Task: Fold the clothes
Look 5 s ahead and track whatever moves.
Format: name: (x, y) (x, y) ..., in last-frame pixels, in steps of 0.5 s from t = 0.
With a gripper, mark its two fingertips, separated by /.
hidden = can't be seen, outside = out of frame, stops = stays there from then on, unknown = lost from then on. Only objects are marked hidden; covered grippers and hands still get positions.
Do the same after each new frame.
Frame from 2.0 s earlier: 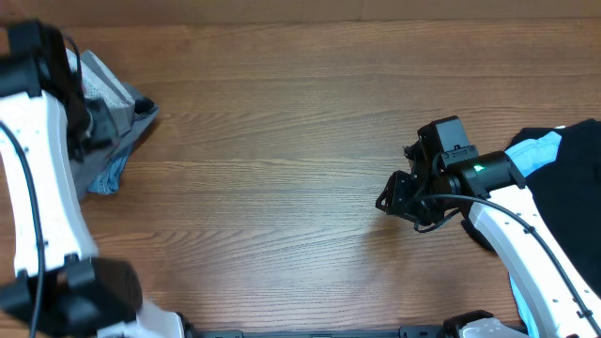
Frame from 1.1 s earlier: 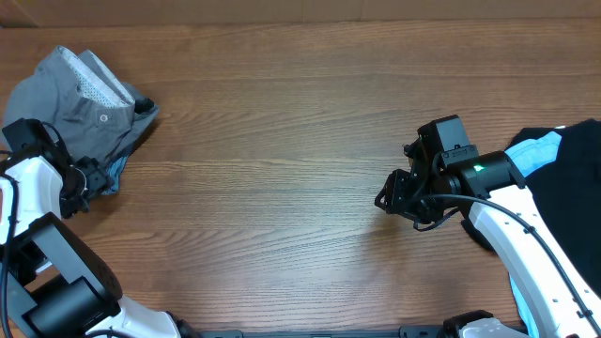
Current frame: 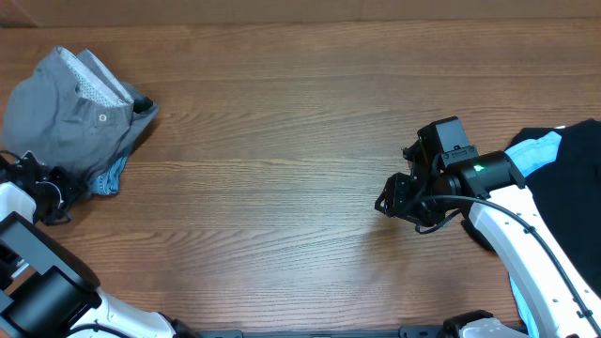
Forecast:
gray folded shorts: (77, 115) (78, 111) (83, 113) (89, 118) stops
robot's left gripper: (75, 195)/(86, 184) (76, 172)/(76, 172) (108, 175)/(115, 166) (47, 121)/(47, 120) (87, 164)/(89, 163) (35, 121)/(51, 111) (47, 150)/(73, 133) outside/(23, 66) (161, 121)/(218, 136) (180, 173)/(239, 191) (190, 167)/(246, 183)
robot's right gripper: (382, 211)/(401, 215) (382, 211)/(401, 215) (382, 210)/(401, 214) (381, 208)/(401, 213) (381, 207)/(400, 211) (381, 207)/(400, 212) (382, 211)/(401, 215) (381, 192)/(399, 195) (401, 114)/(432, 111) (408, 151)/(464, 143) (412, 138)/(469, 130)

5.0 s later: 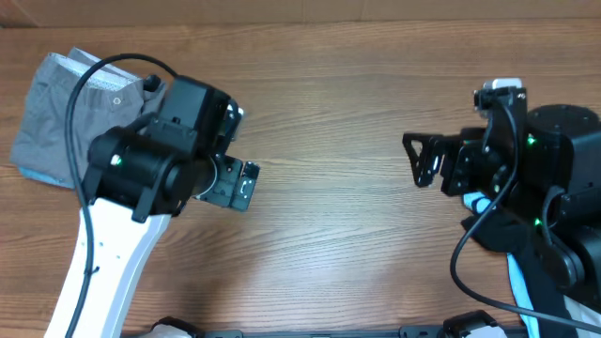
robot's left gripper: (189, 167)/(246, 184) (196, 165)/(250, 181) (195, 165)/(250, 181) (195, 165)/(250, 181) (195, 165)/(250, 181) (195, 165)/(250, 181) (193, 132)/(250, 147) (154, 148)/(214, 158) (155, 196)/(211, 203) (161, 203)/(211, 204) (162, 202)/(212, 204)
robot's right gripper: (411, 142)/(468, 134) (464, 121)/(535, 112) (437, 197)/(493, 192) (422, 208)/(471, 202) stops

